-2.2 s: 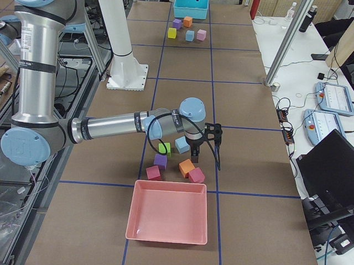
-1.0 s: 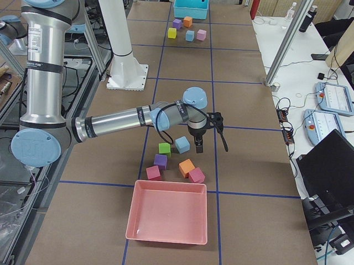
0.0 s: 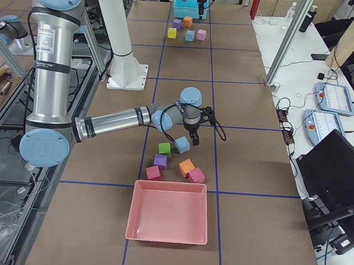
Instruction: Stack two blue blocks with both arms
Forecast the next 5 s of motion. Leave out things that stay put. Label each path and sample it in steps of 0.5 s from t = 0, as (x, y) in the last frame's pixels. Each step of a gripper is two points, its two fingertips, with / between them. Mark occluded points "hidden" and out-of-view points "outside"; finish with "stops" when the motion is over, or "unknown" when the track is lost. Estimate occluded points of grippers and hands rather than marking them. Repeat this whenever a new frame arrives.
robot's right gripper: (189, 129)/(194, 144) (188, 128)/(191, 142) (187, 128)/(190, 142) (185, 132)/(190, 145) (183, 132)/(188, 144) (182, 133)/(187, 146) (181, 135)/(187, 147) (183, 137)/(188, 149) (183, 139)/(188, 148) (184, 138)/(187, 146) (184, 135)/(188, 142)

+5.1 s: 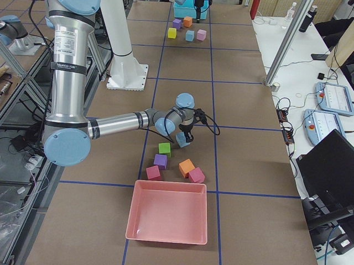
light blue block: (183, 140) (183, 120) (182, 101) (182, 82) (179, 78) (178, 78) (179, 78) (183, 75) (186, 75) (190, 76) (190, 78)
robot's left gripper: (197, 18)/(197, 23) (197, 19)/(197, 23) (195, 25)/(194, 30) (194, 27)/(192, 32) (193, 28)/(191, 33) (192, 31)/(190, 36) stops
robot's right gripper: (184, 134)/(188, 141) (188, 113)/(191, 120) (187, 89)/(188, 96) (185, 77)/(185, 83) (182, 74)/(181, 80) (181, 75)/(180, 81) (181, 75)/(181, 81) (186, 72)/(185, 77) (189, 72)/(188, 78) (193, 73)/(192, 78) (193, 71)/(192, 79)

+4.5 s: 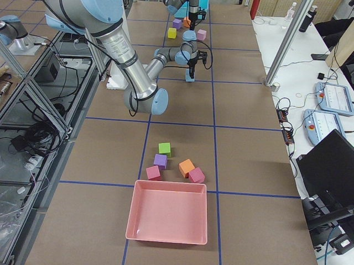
robot's left gripper: (192, 33)/(191, 36) (193, 33)/(193, 36) (198, 36)/(198, 39) (199, 41)/(199, 44) (200, 50)/(200, 54) (200, 57)/(199, 61) (195, 64)/(195, 68) (193, 67)/(193, 71) (193, 67)/(193, 71) (194, 66)/(193, 72) (195, 64)/(194, 71)
robot's right gripper: (193, 73)/(192, 78) (193, 71)/(192, 79) (196, 68)/(195, 77) (201, 72)/(201, 82) (208, 79)/(209, 90) (209, 83)/(210, 94) (209, 86)/(211, 97) stops

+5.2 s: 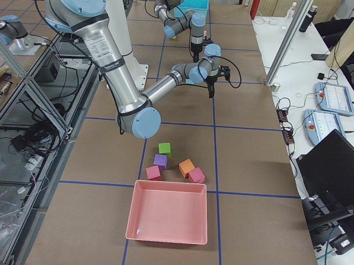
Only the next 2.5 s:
robot's left gripper: (196, 62)/(195, 69) (206, 45)/(204, 52) (215, 16)/(211, 22) outside/(213, 2) outside outside
robot's right gripper: (209, 86)/(211, 97) (211, 91)/(214, 103) (222, 99)/(226, 112) (220, 120)/(221, 136) (201, 149)/(200, 166) (196, 155)/(194, 173)

